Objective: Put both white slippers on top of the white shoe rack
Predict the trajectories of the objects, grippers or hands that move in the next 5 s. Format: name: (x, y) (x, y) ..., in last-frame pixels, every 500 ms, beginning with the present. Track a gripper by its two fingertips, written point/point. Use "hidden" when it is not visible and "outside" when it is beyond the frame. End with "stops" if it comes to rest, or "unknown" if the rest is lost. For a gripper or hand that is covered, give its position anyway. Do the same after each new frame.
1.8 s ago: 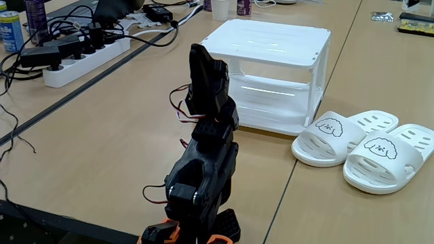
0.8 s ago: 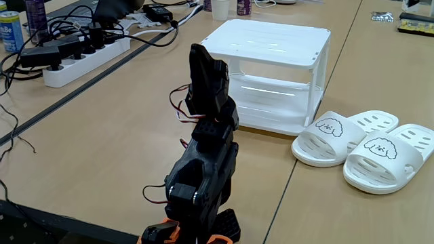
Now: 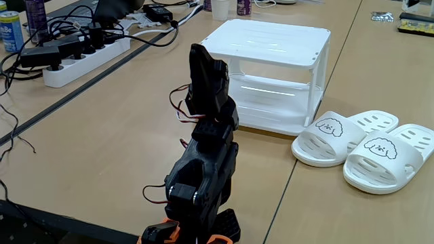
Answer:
white slipper with dog drawing: (344, 138) (344, 138) (344, 138) (344, 138) (344, 138) (344, 138) (344, 138) (344, 138) (344, 138) (347, 135) (352, 125)
gripper: (197, 45)/(197, 44) (213, 7)/(213, 7) outside outside (261, 3)/(261, 3) (306, 73)/(306, 74) (309, 105)/(303, 117) (311, 120)/(302, 137) (324, 125)/(315, 141) (338, 121)/(330, 137) (339, 118)/(338, 120)

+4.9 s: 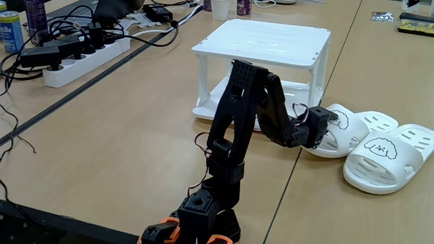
white slipper with dog drawing: (349, 131) (365, 100) (388, 43) (314, 7) (233, 5) (227, 11) (236, 18) (234, 19) (231, 22) (231, 25) (232, 28)
gripper: (338, 119)/(337, 122) (350, 87)/(349, 88) (368, 28)/(367, 29) outside outside outside (246, 4)/(245, 9) (233, 3)/(232, 8) (233, 3)/(231, 9) (240, 9)/(236, 23) (239, 18)/(235, 33)

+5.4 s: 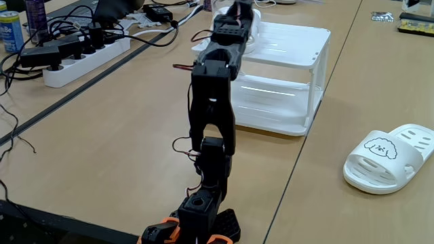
white slipper with dog drawing: (389, 159) (389, 159) (389, 159) (389, 159) (389, 159) (389, 159) (389, 159) (389, 158) (395, 148) (391, 98) (346, 45)
gripper: (250, 5)/(245, 21) (268, 24)/(268, 25) (252, 40)/(252, 40) (273, 40)/(273, 41) (382, 94)/(378, 100) (370, 132)/(363, 142) (368, 144)/(359, 156) (383, 141)/(374, 154) (385, 138)/(384, 140) (401, 84)/(400, 85) (337, 19)/(337, 21)

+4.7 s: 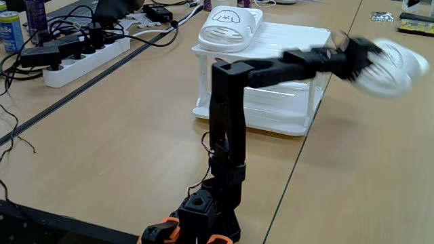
white slipper with dog drawing: (388, 67) (317, 30) (286, 25) (288, 27) (287, 30) (277, 34) stops
gripper: (381, 50)/(381, 52) (313, 14)/(313, 15) (288, 11)/(288, 12) (290, 14)/(290, 15) (291, 13)/(287, 27) (273, 14)/(268, 29) (275, 16)/(270, 31) (265, 9)/(264, 13) (252, 27)/(252, 28) (219, 10)/(220, 9) (199, 43)/(199, 42)

